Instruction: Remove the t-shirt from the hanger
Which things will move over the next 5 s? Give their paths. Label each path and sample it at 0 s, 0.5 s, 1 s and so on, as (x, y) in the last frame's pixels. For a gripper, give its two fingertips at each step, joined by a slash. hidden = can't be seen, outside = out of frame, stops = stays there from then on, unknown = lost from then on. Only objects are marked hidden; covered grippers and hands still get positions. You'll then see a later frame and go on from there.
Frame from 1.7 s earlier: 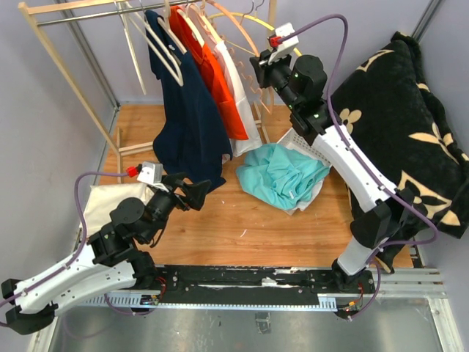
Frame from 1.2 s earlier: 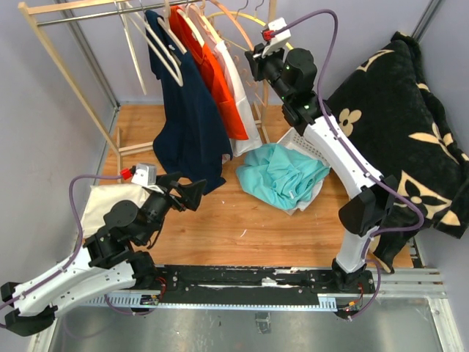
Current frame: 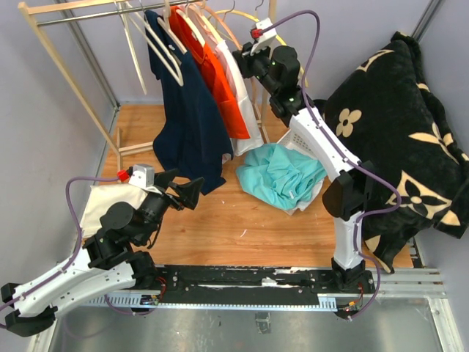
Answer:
peach wavy hanger: (227, 45) (238, 49) (244, 51) (238, 50) (239, 50) (238, 47) stops
robot's right gripper: (236, 51)/(238, 50) (239, 49)/(249, 45) (257, 42)/(275, 33) (243, 59)/(263, 47) (223, 66)/(242, 54) (219, 59)/(234, 51) (219, 53)/(234, 46) (223, 55)/(231, 52) (225, 54)/(231, 52) (225, 47)/(231, 44) (224, 44)/(230, 41)

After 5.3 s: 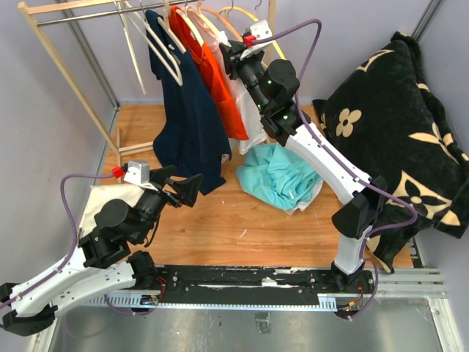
robot's left gripper: (176, 166)/(202, 173) (176, 166)/(202, 173) (176, 165)/(202, 173) (177, 165)/(202, 172) (175, 165)/(201, 172) (175, 165)/(200, 172) (174, 165)/(200, 172) (174, 165)/(199, 172) (174, 165)/(200, 172) (175, 161)/(200, 169) (178, 148)/(204, 157)
robot's right gripper: (221, 42)/(227, 40) (217, 42)/(223, 39) (227, 28)/(228, 27) (228, 26)/(237, 23) (224, 45)/(237, 39) (220, 58)/(233, 51) (220, 67)/(234, 60) (220, 70)/(234, 63) (218, 69)/(239, 59) (220, 64)/(240, 55) (222, 61)/(239, 53)

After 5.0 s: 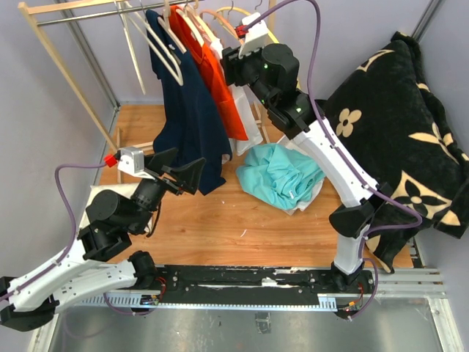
white printed t-shirt: (234, 97) (234, 97) (234, 96) (233, 95) (232, 94) (232, 93) (232, 91) (232, 90) (232, 88) (234, 85) (238, 87)
cream plastic hanger: (205, 29) (205, 29) (204, 29) (203, 28) (202, 28) (204, 27) (205, 26) (205, 26) (208, 25) (211, 23) (218, 30)
peach wavy hanger: (231, 47) (232, 48) (232, 49) (231, 49) (230, 49) (232, 48) (234, 48) (237, 48) stops
robot's left gripper: (178, 148)/(204, 157) (170, 151)/(196, 159) (171, 152)/(196, 161) (170, 153)/(196, 161) (169, 153)/(195, 161) (169, 153)/(195, 161) (169, 153)/(195, 161) (169, 153)/(194, 161) (168, 153)/(194, 161) (166, 150)/(192, 158) (169, 142)/(197, 151)
robot's right gripper: (222, 59)/(239, 52) (217, 61)/(231, 54) (220, 60)/(226, 57) (218, 59)/(224, 57) (215, 56)/(221, 53) (217, 48)/(224, 46) (217, 45)/(223, 42) (215, 46)/(221, 43) (219, 44)/(226, 41) (221, 42)/(228, 40) (231, 51)/(238, 48)

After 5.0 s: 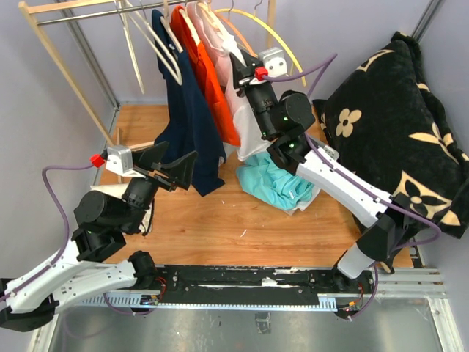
white printed t-shirt: (238, 87) (244, 100) (257, 117) (266, 126) (275, 134) (282, 142) (281, 144) (278, 149) stops
cream plastic hanger: (218, 31) (234, 44) (252, 57) (264, 68) (276, 79) (287, 88) (285, 89) (278, 92) (278, 96) (284, 95) (283, 95)
robot's left gripper: (169, 142)/(197, 150) (173, 133)/(202, 142) (184, 118)/(215, 128) (206, 85)/(241, 93) (236, 62)/(270, 70) (250, 63)/(264, 66) (270, 70)/(270, 70) (274, 82)/(281, 88) (257, 68)/(281, 85) (269, 70)/(291, 87) (272, 71)/(292, 88)
robot's right gripper: (232, 52)/(239, 49) (248, 67)/(255, 64) (276, 86)/(283, 83) (310, 109)/(317, 106) (325, 124)/(333, 120) (326, 127)/(333, 123) (319, 127)/(327, 123) (312, 127)/(320, 123) (312, 134)/(319, 130) (320, 135)/(327, 131) (318, 135)/(325, 131)

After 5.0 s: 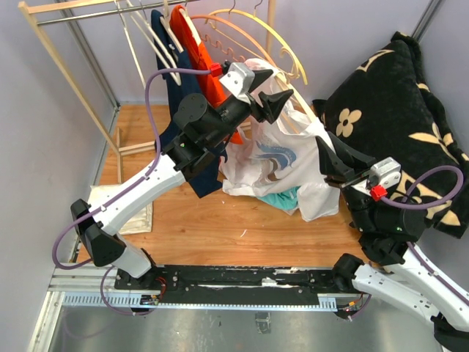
white printed t-shirt: (278, 150) (277, 150) (277, 151) (277, 155) (278, 151) (280, 142) (282, 139) (282, 142) (278, 154) (278, 150) (276, 147)
cream plastic hanger: (284, 95) (279, 97) (281, 98) (281, 102) (281, 97) (282, 88) (285, 83) (286, 86) (282, 103) (284, 96) (294, 98)
robot's left gripper: (272, 71)/(292, 89) (275, 69)/(293, 85) (286, 77)/(288, 78) (283, 77)/(284, 78) (278, 68)/(280, 69) (277, 61)/(278, 62) (278, 46)/(279, 47) (281, 59)/(282, 60) (281, 73)/(282, 74) (280, 63)/(282, 64) (288, 55)/(290, 56)
robot's right gripper: (318, 135)/(325, 131) (314, 136)/(321, 132) (313, 135)/(320, 132) (313, 150)/(337, 136) (320, 171)/(342, 159) (326, 172)/(328, 172) (338, 182)/(339, 182) (322, 185)/(344, 180) (322, 180)/(344, 172) (336, 177)/(337, 177) (330, 185)/(330, 185)

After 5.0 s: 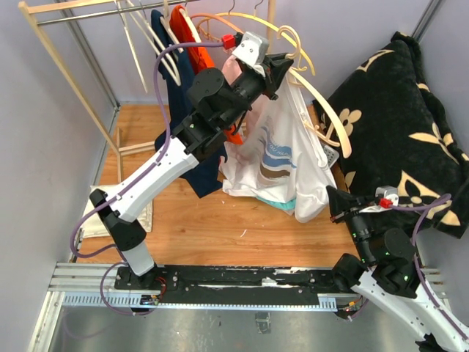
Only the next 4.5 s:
white printed t-shirt: (276, 147) (270, 157) (269, 162) stops
cream plastic hanger: (294, 98) (282, 111) (277, 124) (277, 129) stops
robot's left gripper: (288, 55)/(290, 56) (277, 71)/(279, 72) (273, 91)/(275, 93) stops
robot's right gripper: (330, 185)/(330, 185) (339, 182)/(358, 180) (350, 157)/(373, 151) (304, 148)/(327, 135) (296, 142)/(318, 128) (290, 143)/(310, 132) (292, 143)/(308, 134) (285, 143)/(301, 134) (287, 139)/(295, 135) (288, 138)/(293, 136)

